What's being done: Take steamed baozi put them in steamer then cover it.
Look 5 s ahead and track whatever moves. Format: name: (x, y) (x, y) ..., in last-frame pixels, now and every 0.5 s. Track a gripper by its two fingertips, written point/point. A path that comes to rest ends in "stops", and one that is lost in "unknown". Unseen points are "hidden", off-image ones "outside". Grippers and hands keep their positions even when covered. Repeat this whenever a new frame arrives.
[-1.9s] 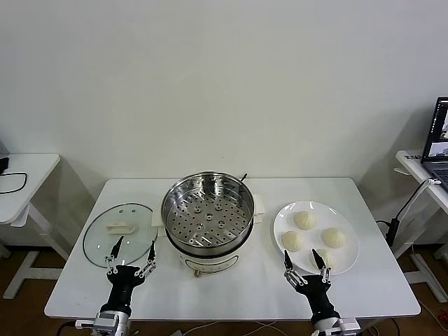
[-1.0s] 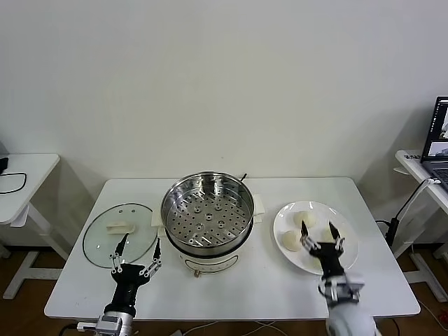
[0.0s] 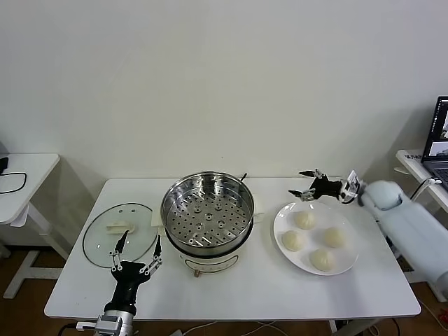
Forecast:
white baozi: (305, 220) (305, 220) (305, 220) (305, 220) (304, 216) (289, 195) (248, 170) (219, 182) (212, 193) (210, 197) (209, 198)
robot's right gripper: (302, 180)/(296, 201) (312, 203)/(318, 224) (306, 204)/(313, 225) (304, 209)/(312, 229) (304, 210)/(311, 227) (280, 178)/(293, 194) (228, 166)/(249, 176) (207, 183)/(228, 188) (202, 193)/(223, 197) (199, 192)/(224, 197) (217, 174)/(241, 187)

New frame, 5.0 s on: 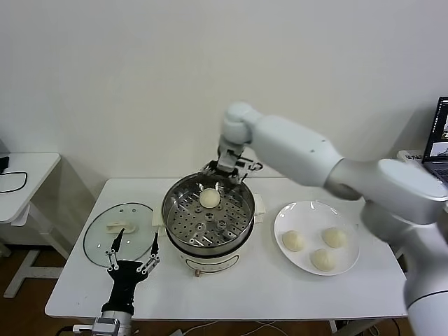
white baozi: (293, 240) (293, 240) (293, 240) (293, 240) (293, 234) (293, 224) (283, 192) (234, 188) (203, 204) (191, 214) (190, 217)
robot's right gripper: (217, 174)/(241, 187) (276, 181)/(290, 202) (291, 213)/(302, 235) (292, 227)/(302, 249) (292, 233)/(300, 252) (293, 222)/(301, 240) (275, 178)/(286, 196) (226, 183)/(237, 201) (199, 197)/(209, 215) (189, 206)/(198, 224) (188, 203)/(199, 226)

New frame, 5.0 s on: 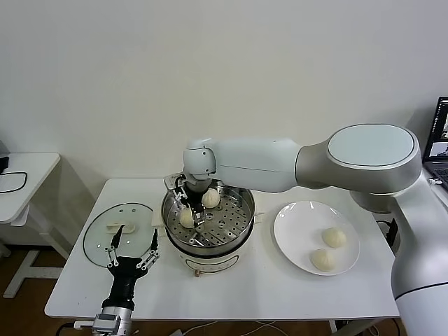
white baozi: (323, 259) (323, 259) (323, 259) (323, 259) (323, 259) (323, 259) (317, 242) (286, 204) (237, 191) (221, 218) (218, 233)
robot's right gripper: (188, 203)/(199, 226) (224, 179)/(236, 202) (298, 195)/(312, 218) (315, 231)/(330, 254) (318, 245)/(333, 267) (319, 250)/(334, 271) (317, 240)/(330, 257) (278, 185)/(294, 201) (227, 191)/(248, 198) (211, 221)/(233, 220) (209, 235)/(230, 232)

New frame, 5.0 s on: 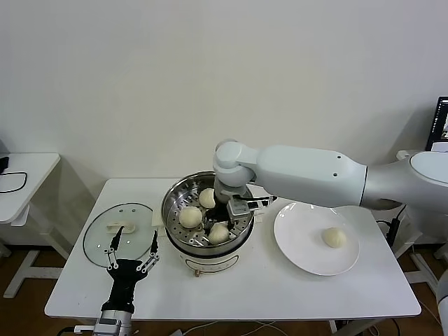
white baozi: (335, 237) (335, 237) (335, 237) (335, 237) (335, 237) (335, 237) (335, 237) (333, 232) (317, 208) (277, 190) (244, 193)
robot's right gripper: (209, 235)/(230, 232) (202, 233)/(230, 229) (219, 190)/(247, 198) (297, 170)/(311, 192) (329, 202)/(339, 224) (331, 220)/(341, 242) (332, 225)/(341, 246) (331, 225)/(339, 243) (319, 200)/(327, 216) (272, 178)/(282, 194) (237, 185)/(247, 201)

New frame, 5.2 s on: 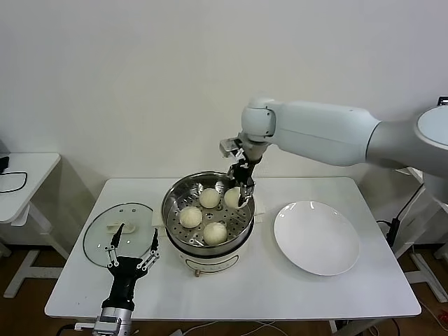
white baozi: (235, 198) (234, 207) stops
robot's left gripper: (121, 224)/(156, 228) (121, 224)/(156, 229) (121, 225)/(156, 229) (119, 224)/(154, 228) (118, 219)/(153, 224) (111, 212)/(146, 218) (105, 208)/(138, 217) (105, 217)/(128, 230) (115, 222)/(127, 237) (116, 219)/(124, 234) (115, 212)/(121, 227)
robot's right gripper: (233, 191)/(243, 206) (230, 202)/(239, 217) (231, 202)/(241, 219) (227, 198)/(240, 219) (205, 163)/(211, 190) (230, 106)/(212, 131) (297, 126)/(268, 134) (332, 179)/(304, 178) (335, 204)/(307, 202) (337, 215)/(309, 212) (339, 218)/(311, 216)

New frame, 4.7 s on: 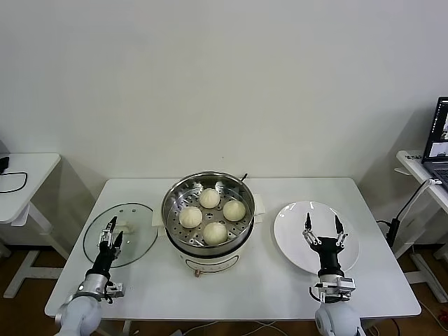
glass lid with white handle: (120, 235) (121, 235) (121, 234) (118, 231) (110, 224) (102, 218) (103, 200) (162, 194) (197, 197) (207, 205) (209, 208)
robot's left gripper: (116, 216)/(123, 231) (115, 210)/(121, 226) (116, 206)/(121, 221) (117, 203)/(122, 218) (120, 209)/(121, 214) (111, 207)/(112, 209) (96, 176)/(98, 179) (149, 155)/(152, 158) (194, 168)/(195, 171) (208, 175)/(209, 178) (210, 179)/(211, 182)

